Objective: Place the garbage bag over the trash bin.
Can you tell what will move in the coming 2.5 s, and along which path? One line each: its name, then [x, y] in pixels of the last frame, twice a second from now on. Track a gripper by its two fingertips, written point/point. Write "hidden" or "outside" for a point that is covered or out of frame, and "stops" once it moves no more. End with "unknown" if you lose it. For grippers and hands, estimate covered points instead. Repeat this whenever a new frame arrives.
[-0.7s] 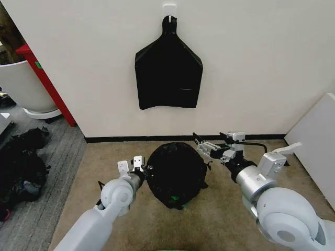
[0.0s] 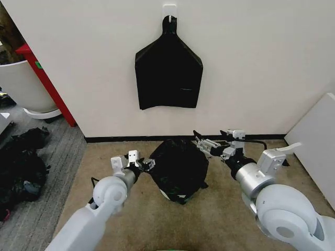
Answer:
robot's left gripper: [145, 160]/[155, 159] [138, 163]/[156, 161] [128, 143]/[147, 144] [95, 153]/[120, 155] [93, 165]/[120, 167] [93, 168]/[121, 169]
robot's right gripper: [219, 131]/[196, 131] [219, 130]/[197, 130] [224, 133]/[201, 135] [234, 154]/[208, 157] [251, 167]/[224, 166] [256, 170]/[228, 169]

